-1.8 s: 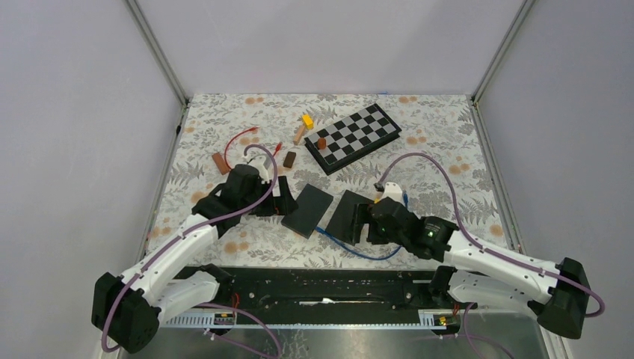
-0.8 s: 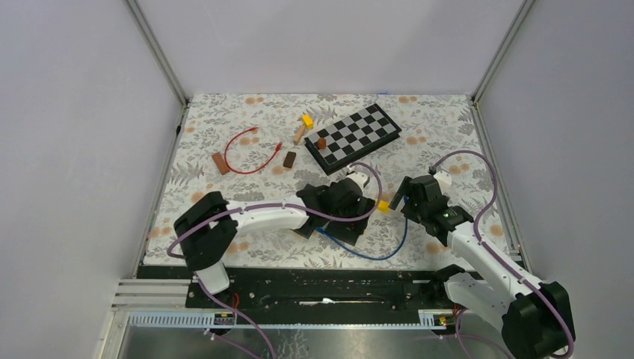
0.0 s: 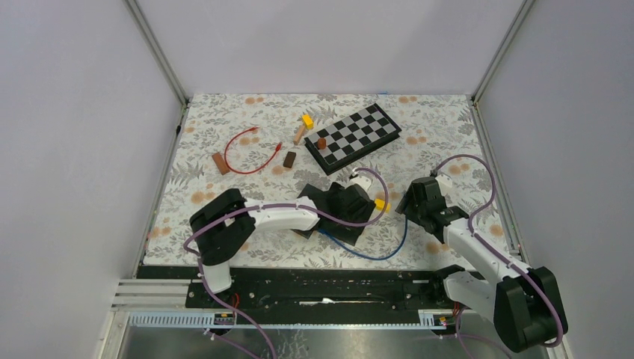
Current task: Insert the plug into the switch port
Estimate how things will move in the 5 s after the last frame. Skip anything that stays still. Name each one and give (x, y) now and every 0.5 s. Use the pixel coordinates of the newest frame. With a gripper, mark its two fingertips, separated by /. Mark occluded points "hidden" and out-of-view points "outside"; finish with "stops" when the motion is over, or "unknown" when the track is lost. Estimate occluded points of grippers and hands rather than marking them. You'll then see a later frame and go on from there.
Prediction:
blue network cable: (372, 241) (374, 241) (374, 241) (374, 241) (369, 239) (360, 238) stops
black network switch: (308, 210) (310, 210) (310, 210) (308, 209) (300, 202) (290, 197) stops
black network switch: (350, 217) (350, 217) (350, 217) (348, 216) (340, 212) (329, 207) (329, 207) (332, 209) (338, 210) (327, 208) (327, 208)
robot's left gripper: (336, 210)/(360, 223) (330, 214)/(354, 226) (334, 214)/(357, 229) (337, 220)/(359, 237) (323, 217)/(343, 229) (312, 213)/(334, 225) (313, 212)/(334, 224) (319, 209)/(338, 224) (324, 206)/(345, 224) (299, 212)/(327, 215) (301, 216)/(325, 216)
robot's right gripper: (400, 207)/(415, 216) (395, 207)/(416, 218) (395, 207)/(416, 218) (397, 208)/(414, 217) (399, 212)/(412, 219) (392, 210)/(403, 216) (388, 211)/(396, 215) stops

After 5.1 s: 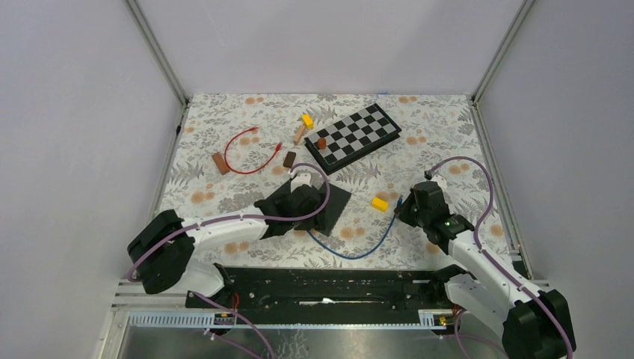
blue network cable: (360, 237) (360, 237) (360, 237) (361, 236) (362, 234) (359, 234) (357, 233) (353, 231) (347, 229) (341, 224) (336, 223)
black network switch: (327, 208) (327, 208) (327, 208) (329, 207) (337, 199) (341, 195) stops
robot's left gripper: (302, 220)/(326, 219) (303, 221)/(326, 220) (304, 224)/(327, 223) (306, 221)/(330, 222) (313, 211)/(336, 213) (319, 197)/(344, 201) (314, 191)/(341, 195) (313, 181)/(341, 186) (291, 181)/(317, 184) (290, 182)/(313, 189) (307, 181)/(322, 197)
robot's right gripper: (396, 211)/(396, 211) (396, 211)/(396, 211) (396, 211)/(396, 211) (396, 211)/(396, 211) (396, 211)/(396, 211) (398, 213)/(398, 213) (397, 215)/(397, 215) (401, 207)/(401, 207) (368, 208)/(368, 208) (363, 203)/(363, 203) (350, 207)/(350, 207)

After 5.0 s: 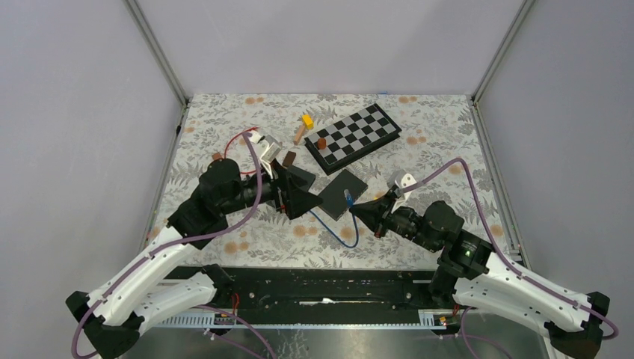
blue network cable: (336, 223) (332, 224) (329, 225) (329, 225) (331, 223) (331, 221) (327, 222) (322, 224) stops
robot's left gripper: (308, 181)/(323, 197) (316, 189)/(322, 208) (331, 194)/(334, 210) (336, 201)/(336, 207) (336, 199)/(336, 199) (318, 187)/(318, 187) (296, 205)/(297, 205) (294, 216)/(294, 215) stops
robot's right gripper: (350, 208)/(350, 208) (341, 212)/(341, 212) (335, 214)/(335, 214) (334, 214)/(334, 214) (333, 217)/(340, 205) (350, 210)/(366, 198) (330, 206)/(345, 191) (307, 226)/(317, 207) (300, 230)/(305, 215) (298, 228)/(301, 216) (299, 227)/(301, 219)

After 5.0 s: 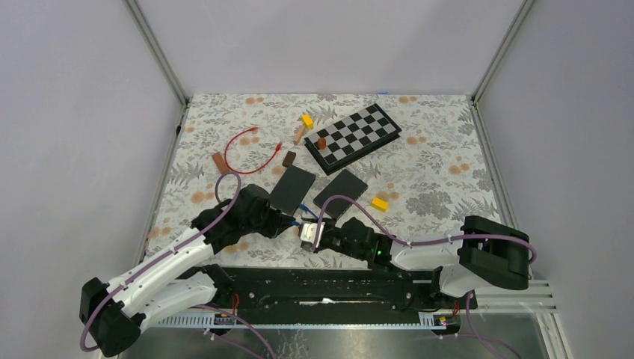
blue network cable: (320, 226) (320, 226) (321, 226) (335, 231) (340, 247) stops
robot's left gripper: (293, 220)/(293, 219) (293, 220)/(293, 219) (286, 226)/(296, 204) (277, 194)/(298, 181) (306, 187)/(325, 187) (320, 177)/(338, 180) (327, 177)/(343, 181) (330, 185)/(343, 190) stops
robot's right gripper: (299, 227)/(301, 219) (300, 226)/(301, 222) (303, 223)/(303, 223) (333, 220)/(333, 220) (359, 231)/(359, 231) (366, 231)/(366, 231) (357, 230)/(357, 230) (359, 225)/(359, 225) (355, 226)/(355, 226) (354, 229)/(354, 229) (351, 231)/(351, 231)

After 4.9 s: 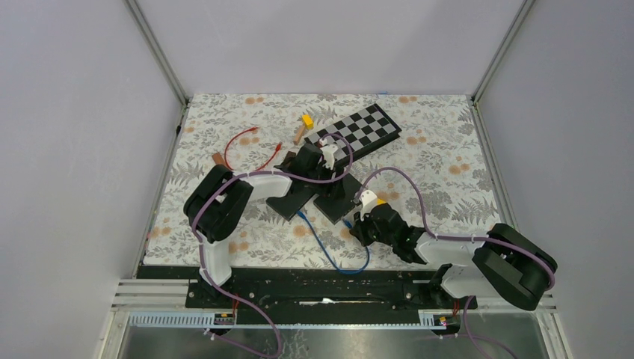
robot's right gripper: (352, 231)/(352, 231) (349, 231)/(349, 231) (348, 229)/(348, 229) (347, 228)/(347, 228) (346, 228)/(346, 228) (344, 228)/(344, 228) (342, 229)/(342, 229) (343, 227)/(343, 227) stops

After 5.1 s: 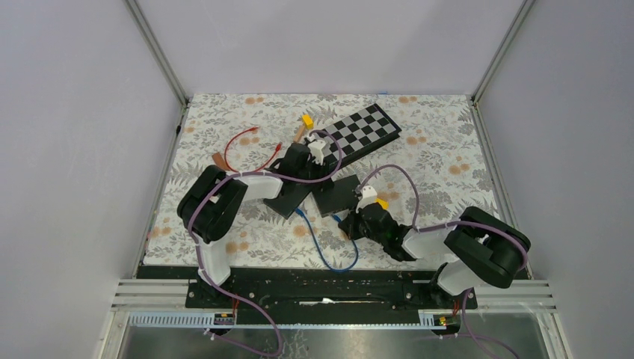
black network switch: (337, 195) (343, 201) (342, 202) (341, 207) stops
robot's left gripper: (329, 184)/(334, 186) (331, 194)/(337, 196) (330, 194)/(336, 196) (329, 199)/(334, 201) (326, 202)/(332, 203) (318, 199)/(329, 200) (338, 201)/(344, 202) (349, 209)/(353, 210) (351, 203)/(352, 204) stops
robot's right gripper: (341, 224)/(341, 224) (357, 228)/(357, 228) (351, 230)/(351, 230) (351, 237)/(351, 237) (355, 240)/(355, 240) (356, 233)/(356, 233) (354, 221)/(354, 221) (351, 217)/(351, 217) (349, 218)/(349, 218) (346, 221)/(354, 215) (349, 222)/(358, 213)

